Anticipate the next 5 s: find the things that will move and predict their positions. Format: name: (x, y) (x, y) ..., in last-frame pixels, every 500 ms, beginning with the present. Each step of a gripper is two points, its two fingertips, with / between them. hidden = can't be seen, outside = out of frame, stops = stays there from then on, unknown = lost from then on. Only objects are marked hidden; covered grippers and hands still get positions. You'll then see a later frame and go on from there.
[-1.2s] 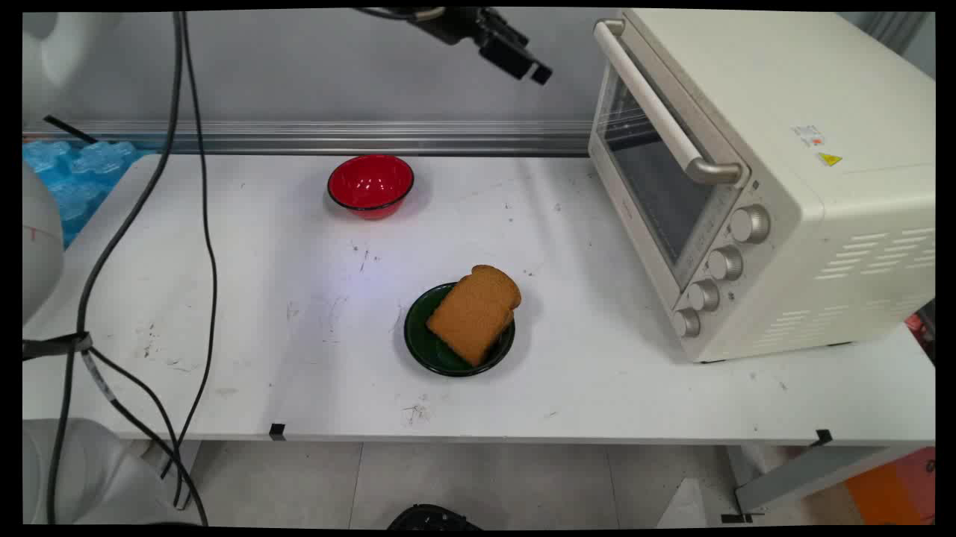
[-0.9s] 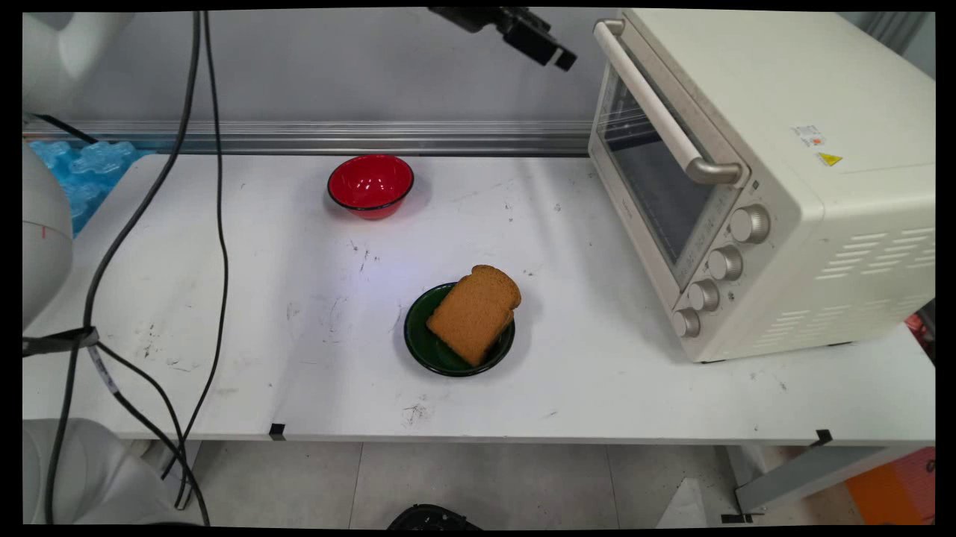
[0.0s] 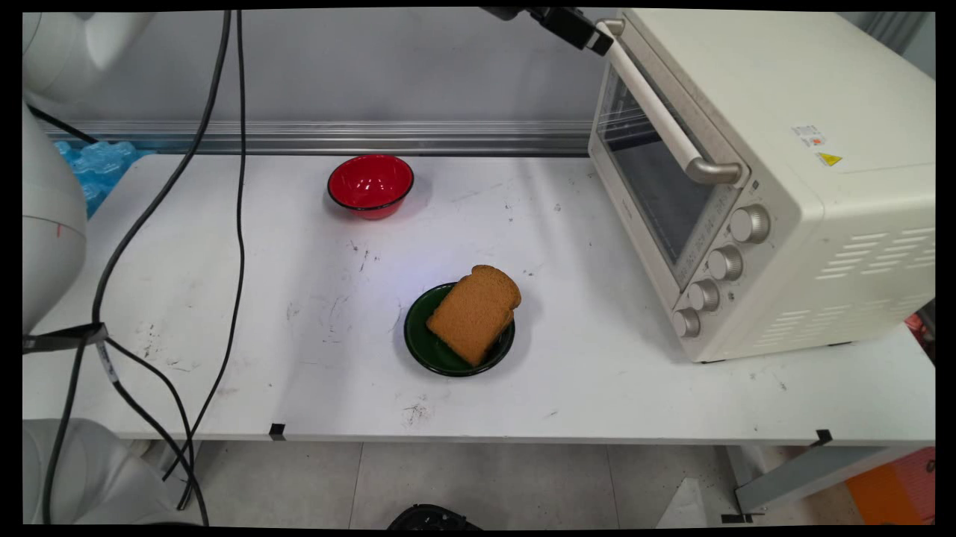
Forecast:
toaster oven glass door: (665, 158) (665, 158) (665, 158) (665, 158) (665, 158) (663, 158) (655, 159) (642, 162) (626, 166) (609, 172) (595, 179)
black robot gripper: (605, 48)/(597, 40) (619, 47)/(612, 40) (634, 49)/(626, 40) (650, 59)/(643, 51) (658, 72)/(651, 63) (658, 81)/(650, 72) (645, 87)/(638, 79) (624, 96)/(618, 87) (599, 107)/(593, 98) (575, 123)/(569, 114) (558, 141)/(552, 132)

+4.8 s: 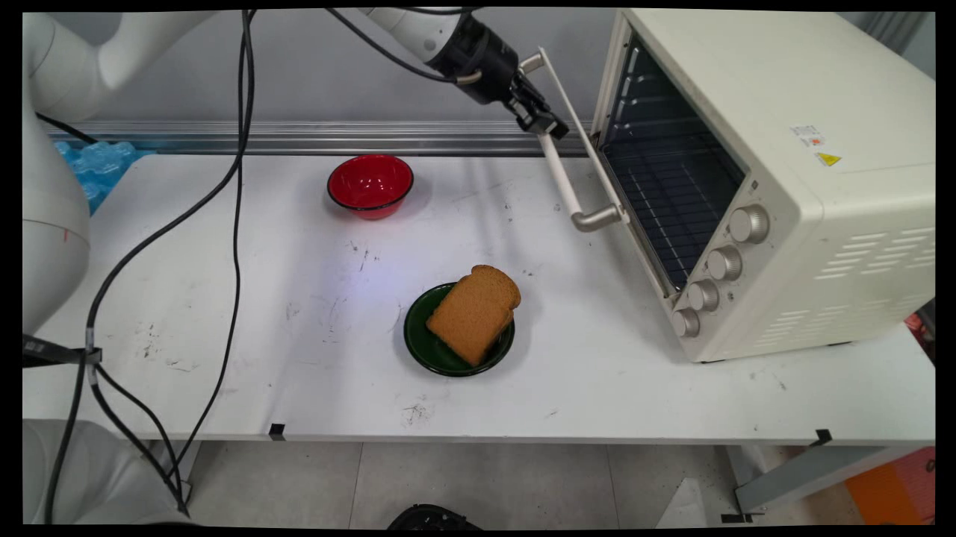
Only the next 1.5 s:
toaster oven glass door: (599, 176) (590, 184) (581, 192) (574, 198)
black robot gripper: (563, 134)/(557, 125) (550, 152)/(545, 143) (538, 170)/(533, 160) (527, 185)/(523, 175)

